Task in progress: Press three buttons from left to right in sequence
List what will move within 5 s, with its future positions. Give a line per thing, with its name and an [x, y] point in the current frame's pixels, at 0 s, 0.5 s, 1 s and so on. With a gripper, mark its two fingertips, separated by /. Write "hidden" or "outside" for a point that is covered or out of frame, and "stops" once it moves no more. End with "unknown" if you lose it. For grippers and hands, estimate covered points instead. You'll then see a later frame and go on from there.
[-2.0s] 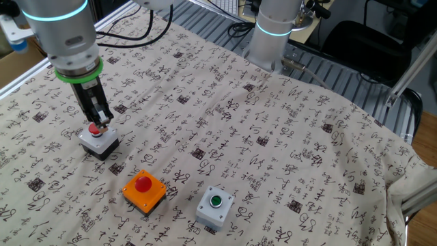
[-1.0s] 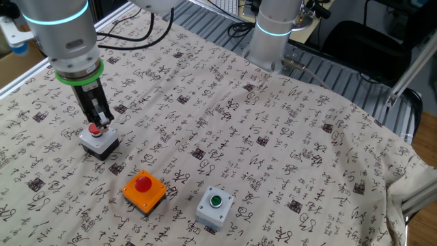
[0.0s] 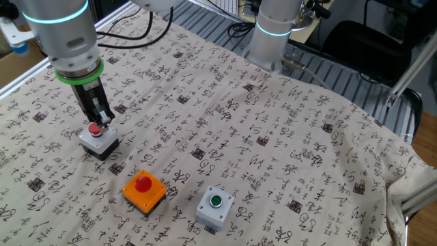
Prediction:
gripper: [104, 131]/[104, 131] [104, 131]/[104, 131] [105, 131]/[105, 131] [105, 132]/[105, 132] [111, 138]/[111, 138] [122, 147]/[122, 147] [128, 154]/[128, 154] [129, 161]/[129, 161] stops

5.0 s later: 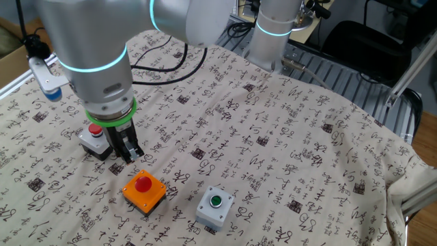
gripper: [131, 163]/[131, 163] [131, 163]/[131, 163] [131, 163]/[131, 163] [131, 162]/[131, 162] [131, 162]/[131, 162] [136, 166]/[136, 166] [140, 175]/[140, 175] [139, 181]/[139, 181] [141, 185]/[141, 185] stops

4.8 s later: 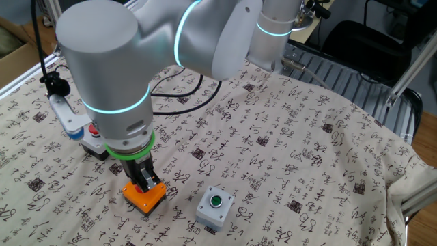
gripper: [144, 188]/[144, 188] [144, 186]/[144, 186] [142, 183]/[142, 183] [146, 175]/[146, 175] [147, 176]/[147, 176] [147, 175]/[147, 175] [147, 175]/[147, 175] [147, 176]/[147, 176] [147, 175]/[147, 175] [147, 176]/[147, 176] [154, 176]/[154, 176]

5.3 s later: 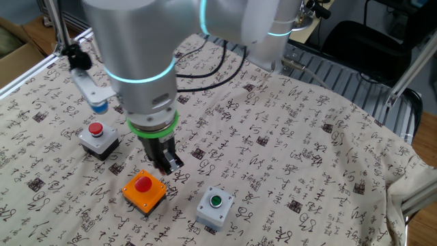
gripper: [164, 174]/[164, 174] [178, 177]/[178, 177] [191, 179]/[191, 179] [199, 180]/[199, 180] stops

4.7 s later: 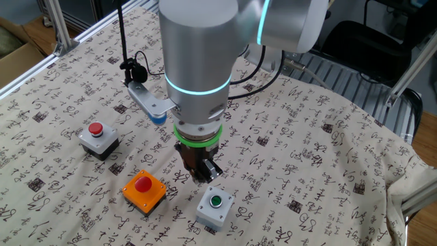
gripper: [199, 182]/[199, 182] [205, 184]/[205, 184] [213, 191]/[213, 191] [218, 195]/[218, 195] [218, 198]/[218, 198] [218, 201]/[218, 201] stops

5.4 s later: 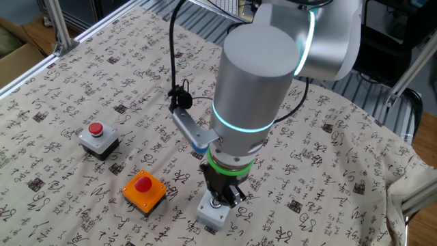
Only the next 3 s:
gripper: [218, 201]/[218, 201] [218, 201]/[218, 201] [218, 199]/[218, 199] [218, 195]/[218, 195] [211, 182]/[211, 182] [204, 174]/[204, 174] [203, 174]/[203, 174]

